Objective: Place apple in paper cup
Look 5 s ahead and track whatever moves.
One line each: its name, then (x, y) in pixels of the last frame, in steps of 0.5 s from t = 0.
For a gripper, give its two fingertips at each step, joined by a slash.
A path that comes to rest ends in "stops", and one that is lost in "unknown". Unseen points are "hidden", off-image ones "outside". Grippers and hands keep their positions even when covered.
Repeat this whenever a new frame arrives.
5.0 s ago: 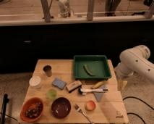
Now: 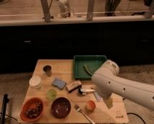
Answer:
robot's right gripper: (109, 107)/(95, 91) (108, 109)/(93, 93) (106, 111)/(91, 94) (104, 111)/(91, 95) (104, 112)/(91, 95) (104, 112)/(91, 96) (103, 112)/(91, 96) (102, 111)/(90, 96) (102, 110)/(90, 96) (101, 109)/(89, 95) (99, 111)/(87, 97)

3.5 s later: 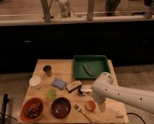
red and yellow apple: (90, 106) (90, 106) (90, 106) (90, 106) (90, 106) (90, 106) (90, 106) (88, 104) (86, 102) (84, 100) (82, 98)
robot's right gripper: (102, 111)/(90, 96) (102, 110)/(90, 96) (101, 109)/(89, 95) (99, 111)/(87, 97) (98, 113)/(86, 99) (95, 111)/(87, 102) (91, 106)/(90, 105) (90, 105)/(89, 104) (88, 102)/(88, 101) (85, 99)/(85, 98) (82, 95)/(81, 94)

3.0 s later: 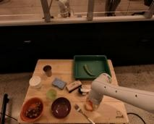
red and yellow apple: (90, 106) (88, 104) (86, 102) (84, 100) (82, 98) (80, 96) (78, 94) (76, 92) (75, 97) (77, 97) (77, 97)
robot's right gripper: (91, 106)/(90, 105) (90, 105)/(89, 104) (88, 102)/(88, 101) (85, 99)/(85, 98) (82, 95)/(81, 94) (80, 94)/(75, 90) (84, 96)/(70, 86) (84, 96)/(70, 86) (80, 96)/(65, 87) (82, 97)/(68, 88) (85, 103)/(71, 92)

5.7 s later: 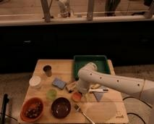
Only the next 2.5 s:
red and yellow apple: (77, 97) (76, 97) (76, 96) (74, 94) (74, 92) (72, 89)
robot's right gripper: (86, 102)/(72, 92) (85, 102)/(72, 92) (81, 98)/(75, 94) (77, 93)/(76, 93) (75, 91)/(74, 90) (73, 88)/(72, 88)

